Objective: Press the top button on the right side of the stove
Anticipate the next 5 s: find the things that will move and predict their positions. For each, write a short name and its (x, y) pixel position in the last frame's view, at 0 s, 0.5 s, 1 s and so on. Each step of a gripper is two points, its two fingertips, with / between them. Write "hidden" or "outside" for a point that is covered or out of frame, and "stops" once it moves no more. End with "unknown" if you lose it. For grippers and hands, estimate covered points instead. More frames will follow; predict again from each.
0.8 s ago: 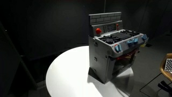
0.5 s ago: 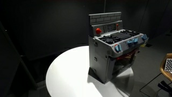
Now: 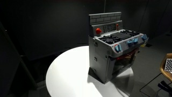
black robot gripper: outside outside (167, 29)/(171, 27) (162, 26)/(168, 24) (151, 20)/(159, 18) (138, 17)/(147, 16) (131, 19)/(139, 18) (126, 21)/(135, 20) (123, 23)/(132, 22) (121, 25)/(130, 23) (119, 26)/(128, 24)

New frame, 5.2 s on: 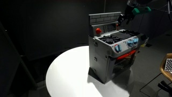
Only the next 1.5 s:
black robot gripper: (119, 26)/(127, 24) (119, 26)/(128, 24) (120, 26)/(128, 24) (129, 24)/(138, 22)

